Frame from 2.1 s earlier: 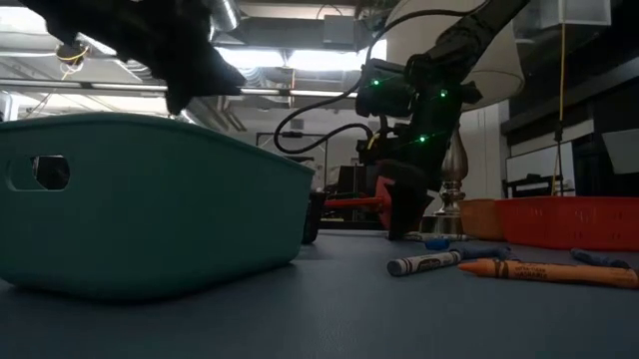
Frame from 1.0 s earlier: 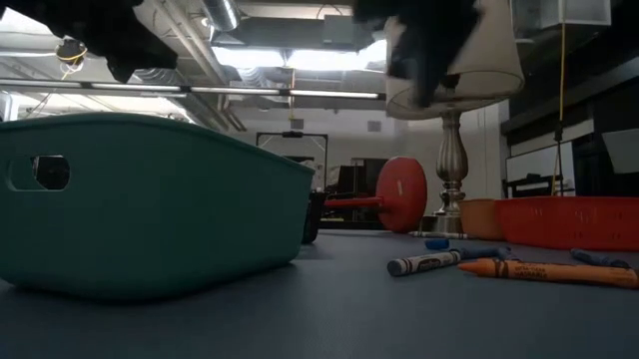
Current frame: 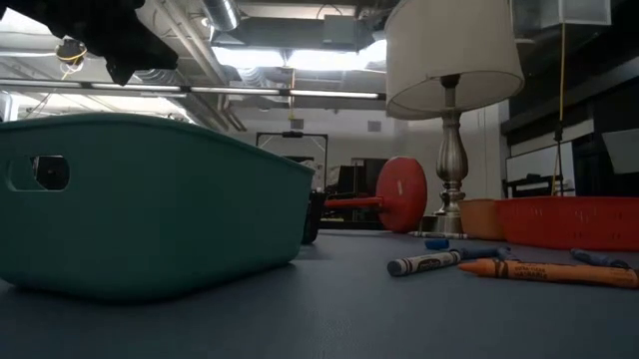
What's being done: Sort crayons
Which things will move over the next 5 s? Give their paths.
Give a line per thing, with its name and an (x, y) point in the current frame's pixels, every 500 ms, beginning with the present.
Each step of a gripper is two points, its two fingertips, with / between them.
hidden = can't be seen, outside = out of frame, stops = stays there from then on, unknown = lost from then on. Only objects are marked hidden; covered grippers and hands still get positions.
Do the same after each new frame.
robot's left gripper: (179, 66)/(178, 59) (179, 66)/(178, 59) (173, 53)/(169, 44) (198, 61)/(195, 52) (100, 140)/(96, 135) (47, 181)/(43, 180) (11, 207)/(7, 208) (14, 224)/(9, 225) (13, 234)/(9, 236) (22, 231)/(22, 231) (109, 187)/(109, 187)
robot's right gripper: outside outside outside outside (584, 92)/(554, 101) (524, 87)/(498, 97) stops

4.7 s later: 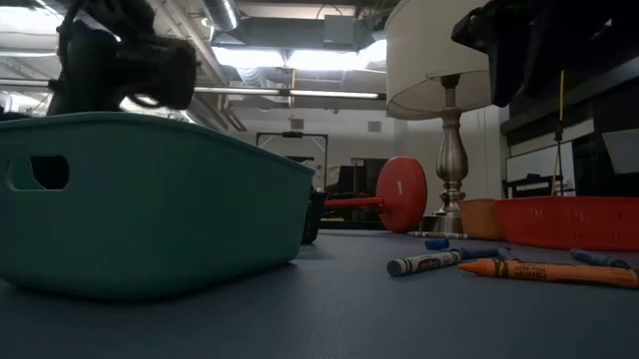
blue crayon: (477, 253) (477, 253) (477, 253) (477, 253) (477, 253) (477, 253) (477, 253) (477, 253) (475, 253) (471, 249) (472, 229)
robot's left gripper: (49, 220)/(49, 220) (173, 163)/(173, 163) (299, 139)/(300, 138) (295, 173)/(300, 171) (284, 133)/(290, 127) (235, 82)/(237, 74) (219, 41)/(219, 29) (210, 30)/(207, 17) (197, 17)/outside (153, 18)/outside (133, 81)/(122, 67)
robot's right gripper: (523, 84)/(497, 95) (523, 85)/(497, 95) (509, 82)/(485, 92) (468, 87)/(454, 90) (416, 117)/(415, 116) (424, 126)/(420, 132) (449, 170)/(437, 172) (472, 223)/(455, 224) (474, 246)/(458, 243) (465, 244)/(462, 243) (463, 223)/(462, 223)

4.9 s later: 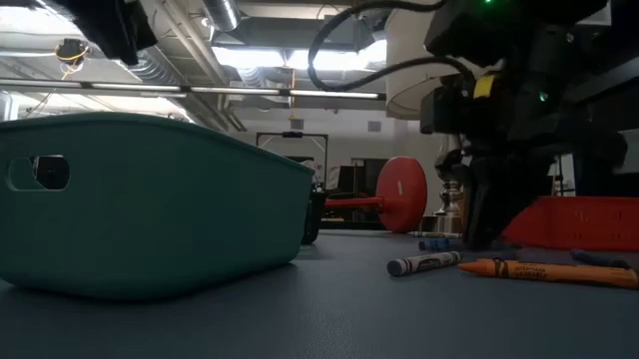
blue crayon: (467, 244) (491, 168) hidden hidden hidden hidden hidden hidden hidden hidden hidden
robot's left gripper: (135, 67)/(125, 52) (119, 131)/(109, 123) (112, 143)/(103, 136) (105, 143)/(100, 134) (81, 144)/(83, 136) (67, 181)/(74, 176) (29, 244)/(37, 238) (34, 251)/(44, 243) (80, 233)/(89, 222) (84, 252)/(93, 241) (80, 266)/(88, 258)
robot's right gripper: (462, 235)/(462, 235) (482, 156)/(481, 157) (555, 152)/(554, 152) (573, 180)/(572, 180) (582, 192)/(571, 187) (570, 193)/(557, 188) (569, 193)/(557, 188) (564, 193)/(552, 188) (561, 193)/(550, 188) stops

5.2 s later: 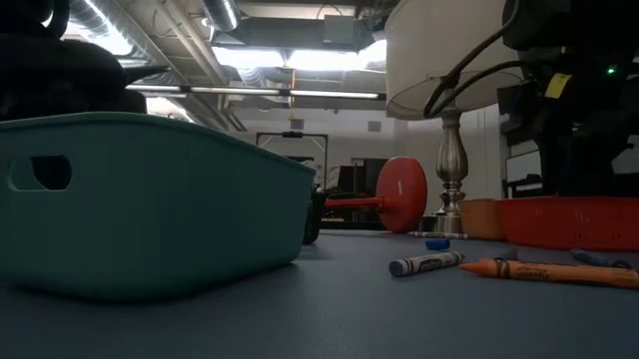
gray crayon with white wrapper: (427, 263) (427, 263) (427, 263) (427, 263) (427, 263) (427, 263) (427, 263) (427, 263) (427, 263) (423, 262) (361, 257)
blue crayon: (503, 256) (503, 256) (503, 256) (503, 256) (503, 256) (503, 256) (503, 256) (503, 256) (503, 256) (490, 256) (485, 246)
yellow-green crayon: hidden hidden (64, 182) (142, 161) (220, 141) (267, 129) hidden hidden hidden hidden hidden
robot's left gripper: (81, 265)/(85, 261) (86, 258)/(87, 258) (161, 182)/(162, 181) (253, 142)/(254, 142) (277, 116)/(278, 115) (274, 119)/(281, 113) (273, 121)/(281, 112) (273, 121)/(281, 113) (273, 122)/(281, 114) (272, 123)/(280, 115) (267, 130)/(276, 123)
robot's right gripper: (557, 193)/(546, 187) (557, 193)/(546, 187) (557, 193)/(546, 187) (557, 193)/(546, 187) (557, 193)/(546, 187) (558, 193)/(546, 187) (501, 132)/(490, 131) (477, 126)/(461, 133) (518, 223)/(492, 225) (507, 250)/(490, 248) (501, 245)/(497, 244)

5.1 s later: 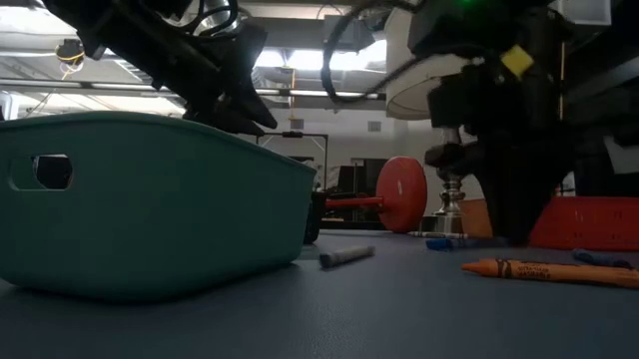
gray crayon with white wrapper: (346, 255) (323, 253) stops
blue crayon: (485, 243) (508, 159) (529, 131) (545, 142) hidden hidden hidden hidden hidden hidden hidden
robot's left gripper: (267, 132)/(276, 124) (266, 136)/(274, 129) (269, 130)/(274, 121) (189, 130)/(187, 122) (87, 152)/(81, 143) (44, 152)/(29, 143) (22, 169)/outside (5, 229)/outside (21, 236)/(5, 232) (20, 267)/(4, 266) (26, 266)/(24, 266)
robot's right gripper: (502, 233)/(500, 232) (525, 145)/(523, 145) (545, 119)/(543, 119) (566, 151)/(564, 151) (577, 168)/(575, 168) (577, 168)/(575, 168) (583, 170)/(570, 166) stops

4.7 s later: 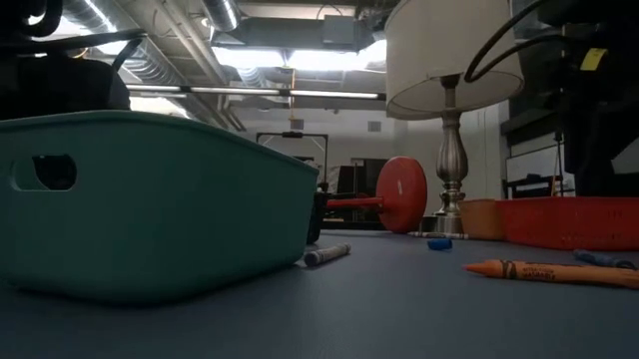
green crayon: hidden hidden (70, 189) hidden (284, 142) hidden hidden hidden hidden hidden hidden
robot's left gripper: (22, 267)/(11, 266) (32, 262)/(31, 262) (122, 209)/(122, 208) (241, 156)/(241, 156) (300, 137)/(300, 137) (311, 128)/(316, 125) (308, 101)/(311, 96) (262, 66)/(262, 59) (228, 32)/(226, 23) (225, 28)/(223, 19) (225, 28)/(223, 19)
robot's right gripper: (583, 170)/(569, 166) (583, 170)/(569, 166) (582, 170)/(568, 166) (580, 169)/(566, 166) (514, 129)/(504, 133) (437, 45)/(432, 55) (400, 86)/(399, 93) (354, 78)/(348, 86) (329, 135)/(318, 140) (339, 206)/(324, 205) (347, 245)/(331, 241)

